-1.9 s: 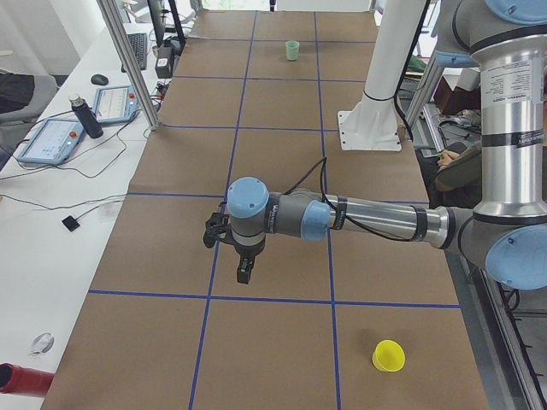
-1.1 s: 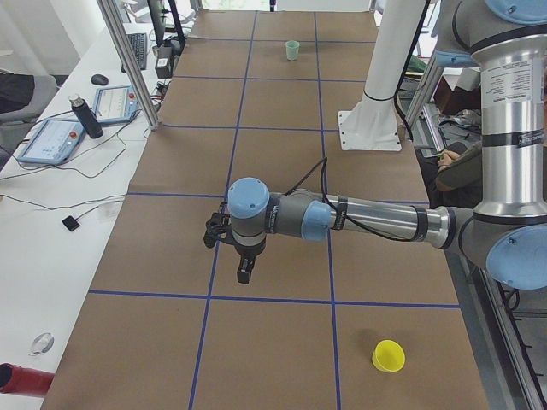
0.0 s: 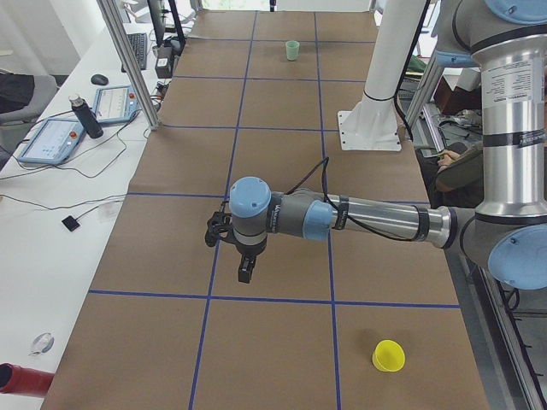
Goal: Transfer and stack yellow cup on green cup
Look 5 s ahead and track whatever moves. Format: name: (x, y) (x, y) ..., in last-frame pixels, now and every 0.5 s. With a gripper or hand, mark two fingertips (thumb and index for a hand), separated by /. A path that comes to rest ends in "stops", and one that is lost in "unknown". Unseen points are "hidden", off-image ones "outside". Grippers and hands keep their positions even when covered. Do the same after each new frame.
seated person's hand: (444, 155)/(438, 162) (447, 149)/(442, 152) (451, 142)/(445, 141) (449, 147)/(442, 147) (444, 154)/(438, 158) stops
robot's left gripper: (248, 278)/(256, 249) (250, 279)/(258, 250) (251, 281)/(259, 252) (259, 283)/(266, 254) (268, 286)/(272, 256) (266, 276)/(266, 247) (266, 269)/(263, 243) (268, 262)/(256, 240) (267, 271)/(250, 254) (278, 295)/(255, 282) (296, 319)/(270, 312)

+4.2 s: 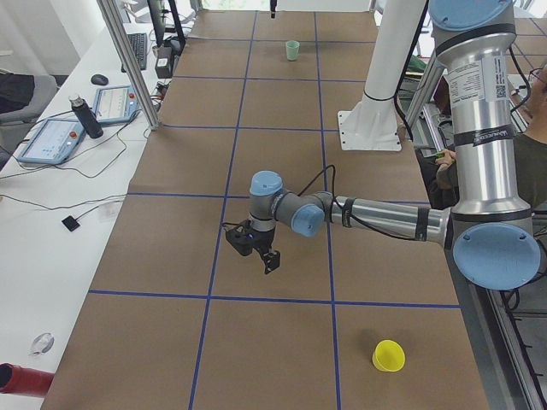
robot's left gripper: (270, 282)/(251, 267) (287, 308)/(262, 297) (305, 322)/(276, 318) (327, 321)/(298, 326) (346, 329)/(318, 337) (364, 330)/(337, 341) (380, 332)/(354, 345) (387, 332)/(362, 346) (390, 341)/(365, 355) (393, 348)/(368, 362) (396, 348)/(371, 363)

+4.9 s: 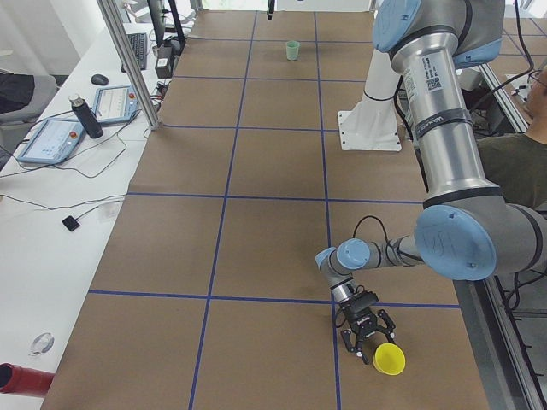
yellow cup: (389, 359) (389, 358) (390, 358) (392, 359) (394, 359) (399, 367) (402, 376) (373, 360) (343, 344) (306, 308) (262, 252)
robot's left gripper: (395, 349)/(370, 364) (399, 347)/(374, 362) (403, 353)/(377, 368) (404, 355)/(379, 369) (403, 360)/(384, 370) (409, 368)/(390, 378) (413, 378)/(390, 387) (398, 366)/(375, 372) (352, 344)/(330, 347) (298, 319)/(276, 317) (248, 270)/(231, 263)

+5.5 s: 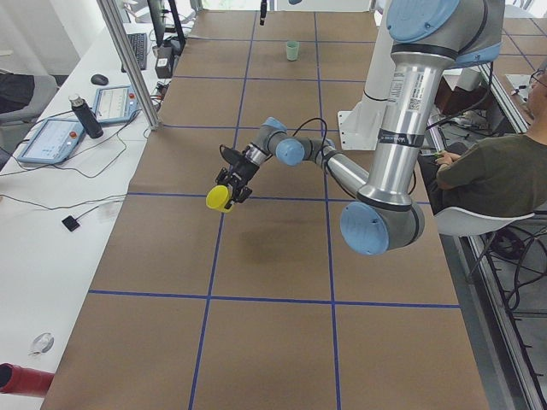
yellow cup: (220, 199) (226, 163) (231, 127) (240, 99) (248, 85) (255, 80) (258, 79) (260, 78) stops
robot's left gripper: (225, 208)/(215, 198) (225, 163)/(222, 151) (227, 135)/(230, 124) (240, 104)/(246, 95) (244, 94)/(252, 86) (252, 88)/(261, 81) (254, 87)/(264, 80) (256, 86)/(266, 79) stops
robot's right gripper: (262, 26)/(262, 21) (255, 29)/(256, 24) (253, 32)/(254, 28) (247, 44)/(248, 41) (243, 55)/(245, 51) (250, 63)/(251, 59) (256, 66)/(256, 63) (257, 68)/(258, 65) (261, 72)/(261, 69) stops

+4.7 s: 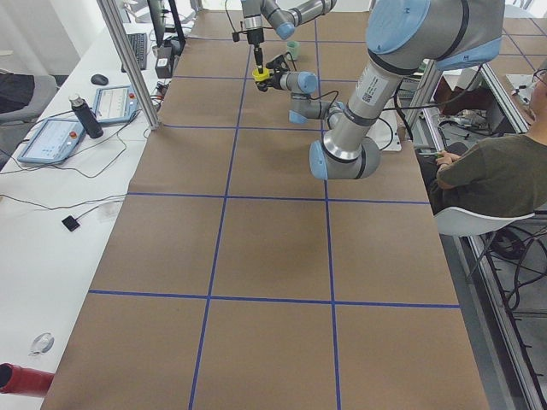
yellow cup: (262, 76) (262, 76) (262, 77) (263, 77) (262, 68) (258, 49) (254, 30) (266, 28) (280, 28) (288, 29) (290, 32)
robot's left gripper: (257, 83)/(267, 76) (258, 83)/(268, 76) (258, 83)/(268, 76) (258, 83)/(270, 73) (260, 80)/(273, 69) (256, 91)/(269, 81) (233, 114)/(243, 100) (202, 137)/(210, 122) (185, 161)/(192, 145) (178, 191)/(189, 172) (182, 211)/(196, 191)
robot's right gripper: (262, 74)/(262, 72) (262, 74)/(262, 73) (263, 74)/(263, 73) (263, 73)/(263, 73) (258, 67)/(258, 67) (243, 37)/(244, 37) (255, 24)/(255, 24) (277, 18)/(277, 18) (286, 20)/(286, 20) (285, 24)/(285, 24) (286, 30)/(286, 30)

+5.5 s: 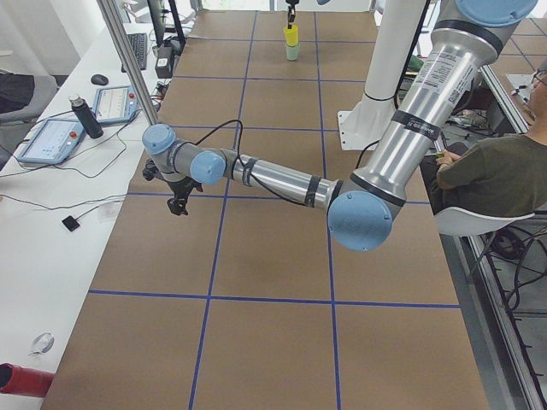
yellow cup: (291, 35) (292, 40) (292, 45) stops
robot's left gripper: (187, 213)/(201, 192) (189, 212)/(204, 191) (194, 214)/(208, 193) (210, 224)/(224, 203) (231, 250)/(244, 226) (244, 263)/(256, 237) (250, 269)/(260, 242) (244, 270)/(253, 243) (241, 269)/(250, 242) stops
robot's right gripper: (290, 30)/(290, 29) (291, 31)/(290, 30) (290, 32)/(290, 32) (289, 34)/(288, 29) (278, 26)/(278, 19) (272, 18)/(273, 11) (271, 17)/(273, 10) (269, 15)/(269, 7) (265, 14)/(266, 6) stops

